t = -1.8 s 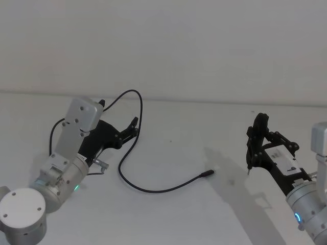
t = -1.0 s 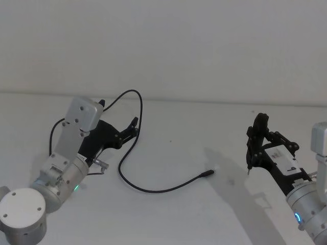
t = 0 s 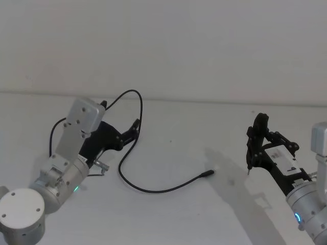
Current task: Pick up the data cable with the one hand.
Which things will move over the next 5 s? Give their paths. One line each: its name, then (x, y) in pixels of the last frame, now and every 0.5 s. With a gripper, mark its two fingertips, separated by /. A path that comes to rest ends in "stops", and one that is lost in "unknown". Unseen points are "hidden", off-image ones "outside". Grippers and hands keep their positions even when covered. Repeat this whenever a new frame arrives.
left gripper: (105, 102)/(138, 120) (120, 113)/(148, 138) (133, 130)/(155, 161) (142, 144)/(161, 175) (147, 150)/(166, 181) (152, 156)/(170, 186) (155, 160)/(173, 190) (159, 164)/(176, 192) (163, 167)/(175, 188) (164, 169)/(174, 187) (165, 172)/(172, 184)

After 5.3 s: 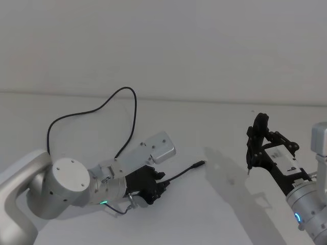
black test pen: (255, 141) (255, 141) (258, 134) (264, 113) (263, 101) (255, 97) (244, 100) (236, 102) (234, 103) (231, 104) (230, 104)
left gripper: (165, 174)/(170, 182) (165, 177)/(167, 181) (169, 171)/(171, 176) (171, 166)/(173, 171) (170, 164)/(172, 169) stops
right gripper: (251, 130)/(262, 128) (251, 130)/(262, 128) (253, 122)/(265, 120) (259, 102)/(271, 100) (258, 89)/(270, 88) (251, 85)/(262, 85) (240, 87)/(251, 87) (232, 89)/(244, 89) (230, 91)/(241, 90) (227, 92)/(238, 91) (226, 92)/(238, 90)

